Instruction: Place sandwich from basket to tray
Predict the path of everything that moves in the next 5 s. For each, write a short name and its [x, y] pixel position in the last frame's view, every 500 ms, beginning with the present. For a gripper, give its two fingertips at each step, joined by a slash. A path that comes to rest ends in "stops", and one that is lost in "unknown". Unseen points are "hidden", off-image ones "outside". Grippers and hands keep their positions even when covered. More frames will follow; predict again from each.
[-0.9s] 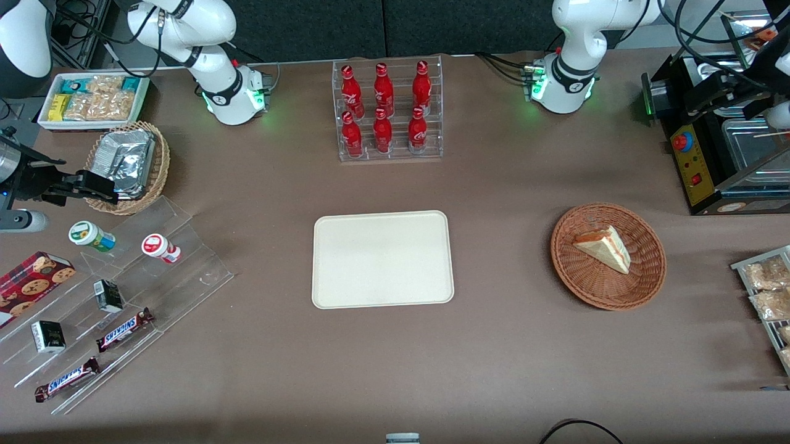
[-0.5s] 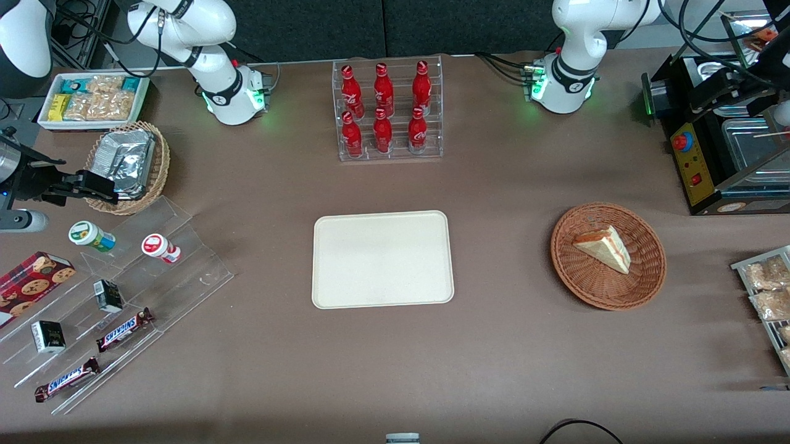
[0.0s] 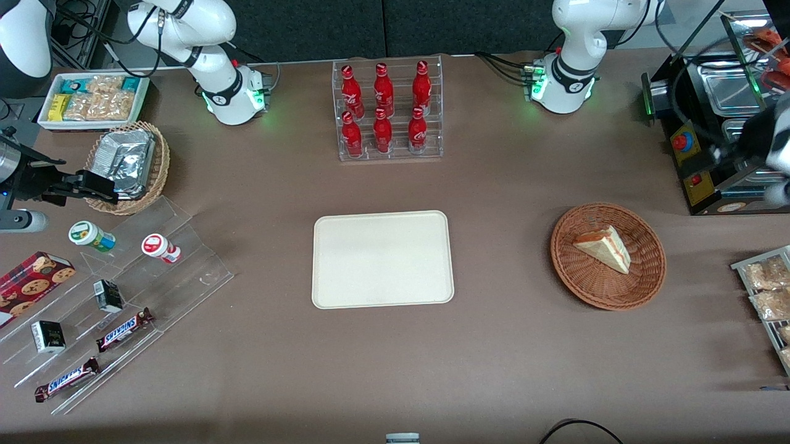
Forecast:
triangular sandwich: [605, 248] [605, 248] [605, 248] [605, 248] [605, 248] [605, 248] [605, 254] [597, 237] [552, 237] [480, 250] [447, 257]
gripper: [680, 177]/[728, 162] [652, 228]/[686, 204] [631, 253]/[652, 226] [616, 255]/[632, 229] [606, 254]/[619, 229] [602, 255]/[612, 234] [605, 252]/[609, 244] [603, 230]/[610, 222] [546, 226]/[552, 221] [467, 236]/[474, 234] [430, 248]/[436, 246]

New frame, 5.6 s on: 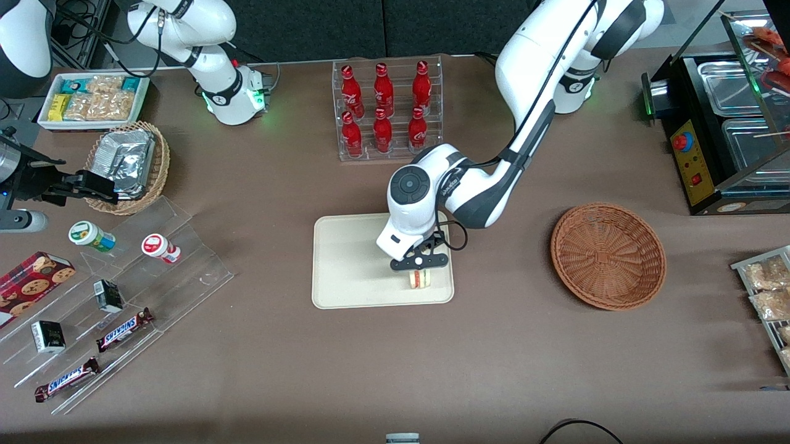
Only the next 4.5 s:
triangular sandwich: [418, 263] [411, 260] [403, 257] stops
gripper: [415, 253]/[421, 252] [407, 251]/[412, 250] [403, 248]/[408, 248] [397, 249]/[416, 248] [394, 246]/[429, 242] [434, 245]/[474, 234] [532, 212]/[577, 192] [603, 180]/[652, 164] [676, 149]/[730, 140] [695, 129]/[749, 122]

